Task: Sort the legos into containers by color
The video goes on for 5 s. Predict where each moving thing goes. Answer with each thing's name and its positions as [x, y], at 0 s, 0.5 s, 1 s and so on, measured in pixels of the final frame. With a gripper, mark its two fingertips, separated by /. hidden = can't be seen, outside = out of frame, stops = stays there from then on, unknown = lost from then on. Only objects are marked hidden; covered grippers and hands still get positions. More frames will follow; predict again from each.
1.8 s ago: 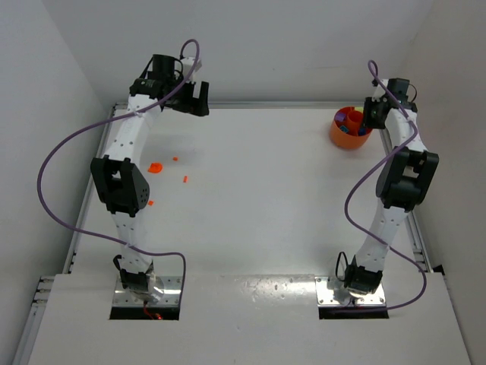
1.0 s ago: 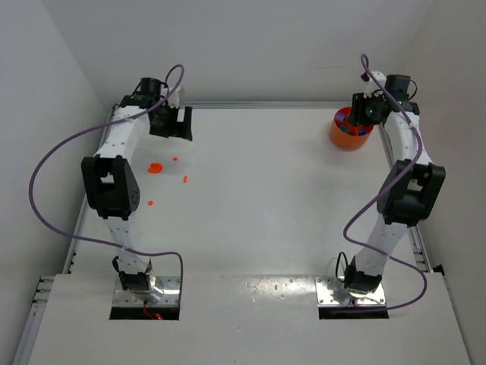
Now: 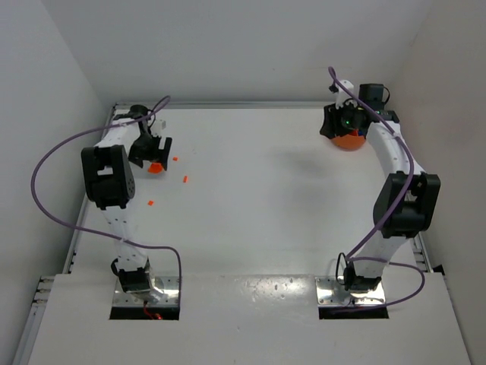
round orange lego piece: [155, 167] [156, 167] [158, 167] [172, 170] [176, 171] [176, 172] [175, 172] [175, 172] [176, 173] [187, 174] [234, 165]
robot's left gripper: [143, 166]/[166, 169] [148, 169]/[167, 172] [155, 169]/[164, 171] [166, 175]/[166, 175] [174, 177]/[180, 179] [166, 165]/[180, 170] [169, 165]/[181, 170] [173, 169]/[184, 173] [175, 169]/[183, 173] [183, 168]/[190, 170] [201, 145]/[201, 145]
robot's right gripper: [322, 131]/[330, 128] [320, 132]/[328, 128] [319, 132]/[328, 128] [312, 136]/[320, 132] [311, 138]/[319, 133] [310, 139]/[318, 134] [309, 139]/[317, 135] [309, 139]/[317, 134] [309, 140]/[317, 135] [304, 140]/[311, 136] [274, 137]/[279, 136]

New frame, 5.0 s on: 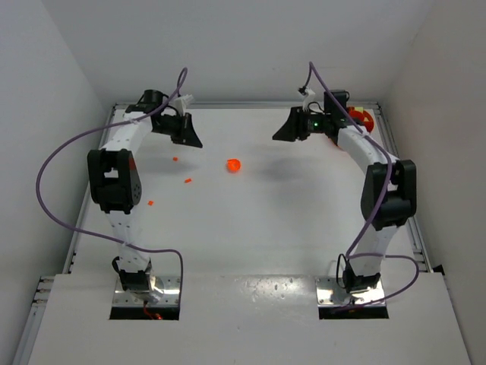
round orange lego piece: [233, 165] [250, 165] [250, 165] [250, 165] [250, 165] [256, 156] [303, 121] hidden hidden [358, 109] [356, 114]
robot's left gripper: [201, 145]/[201, 145] [195, 150]/[200, 150] [193, 151]/[199, 151] [193, 153]/[199, 153] [192, 156]/[198, 155] [191, 157]/[198, 156] [197, 132]/[216, 138] [188, 125]/[210, 129] stops
robot's right gripper: [274, 137]/[279, 136] [258, 140]/[266, 137] [259, 160]/[264, 160] [256, 164]/[261, 164] [253, 166]/[258, 167] [257, 164]/[257, 164] [306, 105]/[306, 105] [372, 107]/[372, 107] [374, 103]/[374, 103] [368, 107]/[368, 107] [359, 110]/[365, 109]

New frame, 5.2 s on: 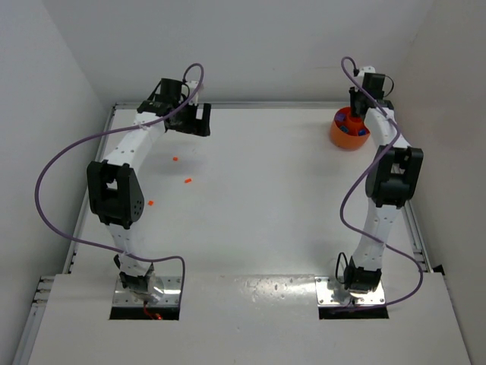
small square orange lego: [175, 159] [175, 159] [175, 159] [175, 159] [175, 159] [176, 159] [177, 159] [187, 159] [205, 160] [217, 162] [225, 166]
robot's left gripper: [186, 128]/[208, 133] [166, 140]/[179, 143] [167, 154]/[178, 157] [170, 158]/[180, 160] [174, 160]/[181, 161] [174, 160]/[180, 161] [175, 158]/[179, 159] [187, 159]/[190, 159] [209, 156]/[210, 155] [218, 160]/[218, 158] [226, 168]/[226, 167]
robot's right gripper: [357, 110]/[363, 110] [337, 99]/[345, 98] [324, 107]/[331, 105] [321, 108]/[328, 105] [320, 108]/[327, 105] [318, 108]/[325, 105] [317, 108]/[324, 106] [301, 121]/[307, 119] [267, 145]/[269, 141] [241, 155]/[241, 151] [236, 167]/[235, 159]

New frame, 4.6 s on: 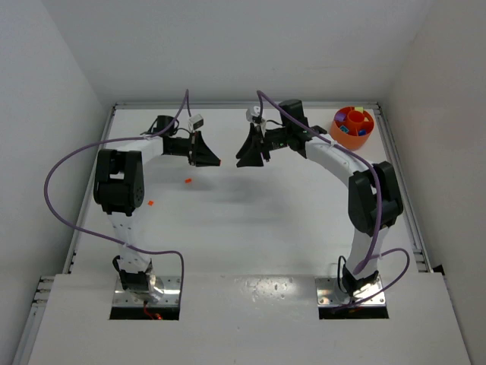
small square orange lego: [219, 163] [226, 167] [230, 169] [230, 170] [232, 170] [241, 163] hidden hidden hidden hidden hidden
robot's left gripper: [219, 163]/[219, 161] [228, 169]/[228, 167] [229, 169]/[229, 167] [230, 170]/[230, 168] [228, 169]/[228, 166] [215, 157]/[217, 154] [187, 130]/[208, 136] [176, 120]/[198, 120] [179, 122]/[201, 122] stops
robot's right gripper: [238, 164]/[237, 157] [236, 170]/[235, 162] [231, 174]/[230, 165] [230, 171]/[229, 168] [233, 171]/[233, 171] [244, 161]/[244, 161] [320, 112]/[320, 112] [350, 112]/[350, 112] [364, 114]/[364, 114] [361, 114]/[364, 115] [355, 113]/[362, 113]

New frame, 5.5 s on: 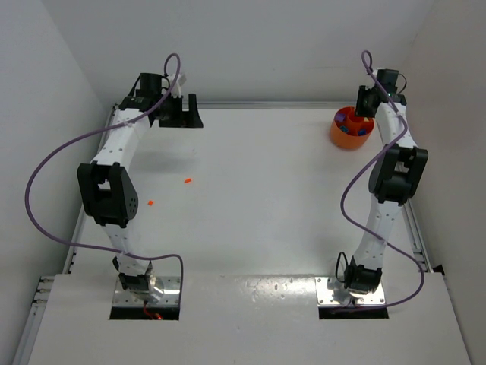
small rectangular orange lego: [188, 180] hidden hidden hidden [188, 180] [189, 181] [196, 182] [214, 167] [219, 161] [222, 161] [223, 162]
robot's left gripper: [180, 124]/[202, 125] [180, 132]/[200, 134] [178, 176]/[186, 181] [182, 179]/[188, 185] [182, 177]/[188, 183] [188, 179]/[190, 181] [198, 178]/[199, 179] [215, 163]/[215, 163] [220, 158]/[220, 157] [223, 158]/[223, 158] [225, 159]/[226, 159]
robot's right gripper: [358, 113]/[364, 113] [352, 114]/[358, 114] [323, 123]/[335, 118] [321, 133]/[333, 128] [321, 132]/[333, 127] [321, 132]/[333, 127] [314, 130]/[325, 126] [269, 143]/[275, 135] [247, 164]/[249, 149] [230, 171]/[231, 154] [226, 165]/[227, 151]

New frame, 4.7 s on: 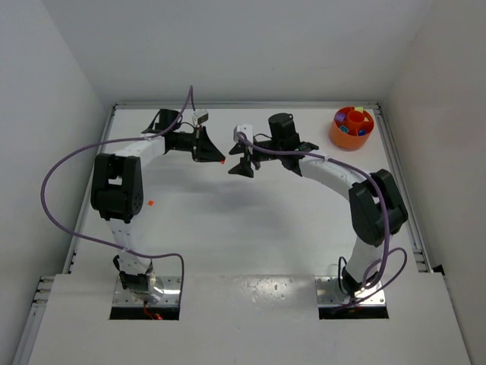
robot's left gripper: [224, 158]/[224, 158] [226, 159]/[226, 159] [226, 159]/[226, 159] [208, 151]/[213, 147] [177, 127]/[200, 127] [172, 132]/[196, 133] [174, 134]/[197, 135] [173, 135]/[196, 135] [172, 136]/[195, 135] [146, 171]/[165, 174] [139, 196]/[153, 200]
robot's right gripper: [229, 171]/[229, 154] [225, 164]/[226, 153] [224, 162]/[224, 157] [245, 152]/[247, 148] [325, 105]/[329, 104] [347, 112]/[352, 112] [356, 110]/[361, 111] [355, 116]/[359, 116] [352, 114]/[363, 115] [332, 116]/[346, 113] [319, 131]/[334, 125]

